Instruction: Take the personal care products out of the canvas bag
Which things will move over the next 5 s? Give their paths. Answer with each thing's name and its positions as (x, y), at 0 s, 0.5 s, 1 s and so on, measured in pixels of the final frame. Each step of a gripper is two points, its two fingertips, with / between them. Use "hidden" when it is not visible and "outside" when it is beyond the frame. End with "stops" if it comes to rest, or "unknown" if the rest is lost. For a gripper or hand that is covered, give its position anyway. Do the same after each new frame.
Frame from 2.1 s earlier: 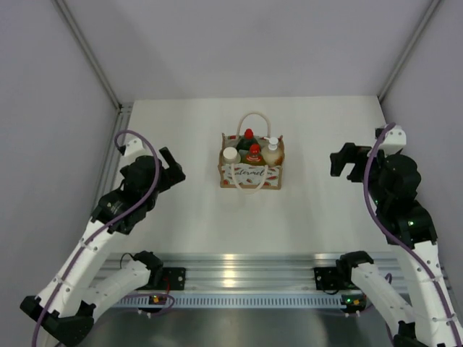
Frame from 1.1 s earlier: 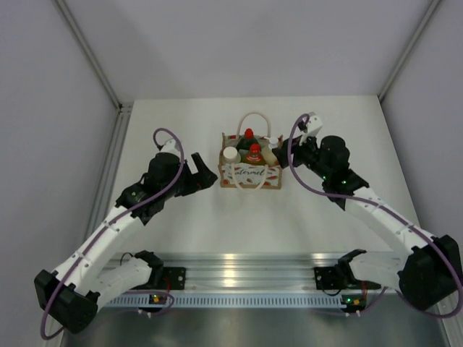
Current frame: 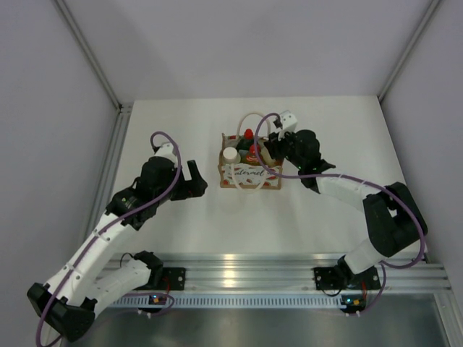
cream pump bottle: (269, 158) (269, 158) (270, 156) (271, 146) (279, 134) (310, 133) (320, 145) (320, 155) stops
robot's left gripper: (181, 187)/(206, 184) (172, 186)/(198, 184) (158, 184)/(185, 182) stops
robot's right gripper: (265, 142)/(271, 139) (264, 142)/(269, 139) (264, 141)/(270, 137) (264, 124)/(270, 121) (272, 101)/(279, 97) (314, 94)/(322, 92) (323, 124)/(330, 123) (321, 133)/(330, 133) (316, 116)/(335, 114) (261, 142)/(275, 131) (243, 154)/(252, 144)

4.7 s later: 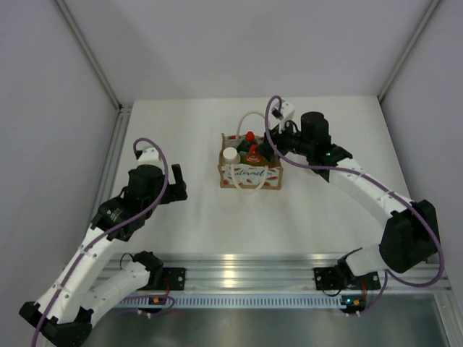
yellow bottle with red cap: (253, 165) (253, 165) (253, 165) (253, 165) (253, 165) (253, 165) (255, 162) (258, 152) (274, 140) (298, 149) (307, 170)
robot's right gripper: (254, 149)/(265, 140) (246, 152)/(256, 143) (247, 151)/(257, 144) (246, 151)/(255, 144) (248, 150)/(253, 146) (248, 150)/(254, 146) (250, 149)/(256, 144) (252, 131)/(259, 126) (269, 116)/(276, 112) (300, 117)/(309, 114) (306, 154)/(314, 152)

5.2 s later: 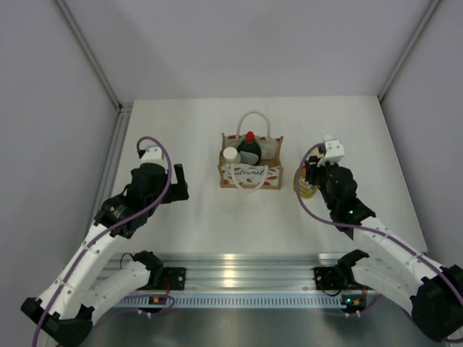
robot's left gripper: (158, 188)/(186, 185) (158, 188)/(186, 185) (157, 188)/(185, 185) (165, 176)/(193, 172) (216, 134)/(242, 134) (243, 128)/(265, 134) (240, 131)/(260, 135) (241, 133)/(258, 137) (245, 135)/(257, 138) stops
robot's right gripper: (308, 160)/(315, 158) (303, 150)/(327, 146) (274, 142)/(295, 129) (255, 140)/(274, 129) (289, 137)/(316, 133) (308, 157)/(336, 154) (309, 160)/(337, 157) (313, 162)/(342, 158) (317, 162)/(346, 158) stops

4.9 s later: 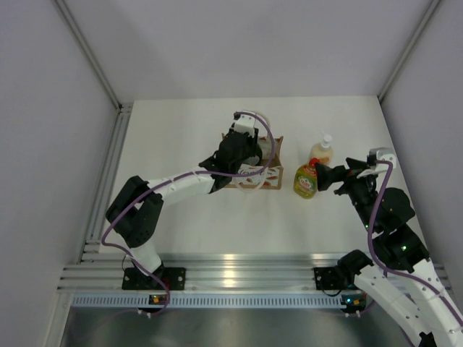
green bottle with red cap: (250, 154) (250, 155) (252, 155) (255, 150) (255, 138) (238, 125) (206, 116) (184, 120) (184, 135) (188, 139) (190, 140)
robot's left gripper: (248, 134)/(257, 137) (248, 135)/(257, 137) (249, 136)/(258, 138) (251, 124)/(260, 127) (252, 110)/(261, 112) (237, 93)/(248, 95) (186, 76)/(197, 75) (163, 95)/(172, 93) (168, 115)/(177, 113) (178, 118)/(186, 117) (170, 114)/(194, 109)

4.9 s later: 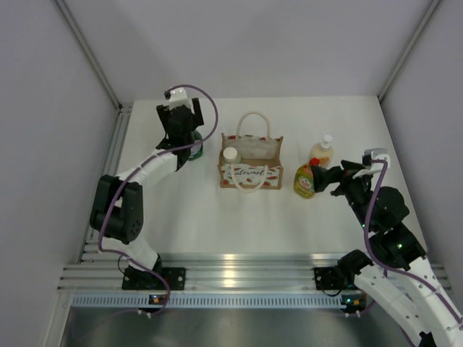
pale bottle with white cap: (231, 165) (231, 165) (231, 165) (231, 165) (231, 165) (231, 165) (231, 165) (233, 164) (236, 160) (248, 159) (270, 177)
robot's left gripper: (171, 115)/(194, 110) (164, 106)/(189, 95) (198, 147)/(217, 139) (216, 165)/(222, 163) (220, 165)/(221, 164) (220, 165)/(222, 165) (220, 167)/(222, 166) (220, 167)/(222, 166) (221, 167)/(222, 166) (221, 167)/(222, 166) (217, 170)/(229, 165)
robot's right gripper: (313, 164)/(341, 160) (283, 165)/(307, 154) (256, 157)/(278, 146) (239, 150)/(259, 138) (221, 161)/(242, 148) (223, 166)/(243, 153) (225, 166)/(239, 158) (226, 166)/(240, 157) (229, 160)/(243, 150) (236, 151)/(252, 140) (262, 149)/(280, 137)

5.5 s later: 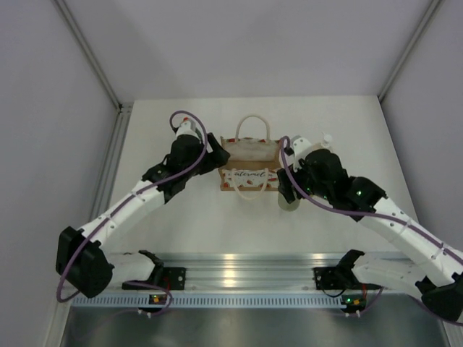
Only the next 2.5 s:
pale bottle with white cap: (290, 194) (286, 213) (281, 217) stops
robot's left gripper: (209, 162)/(228, 154) (186, 161)/(211, 154) (171, 175)/(197, 168) (166, 180)/(193, 174) (138, 177)/(166, 167) (113, 186)/(144, 174)
robot's right gripper: (280, 187)/(297, 176) (279, 209)/(295, 199) (271, 215)/(286, 204) (268, 208)/(291, 194) (303, 167)/(332, 163) (344, 178)/(379, 178)

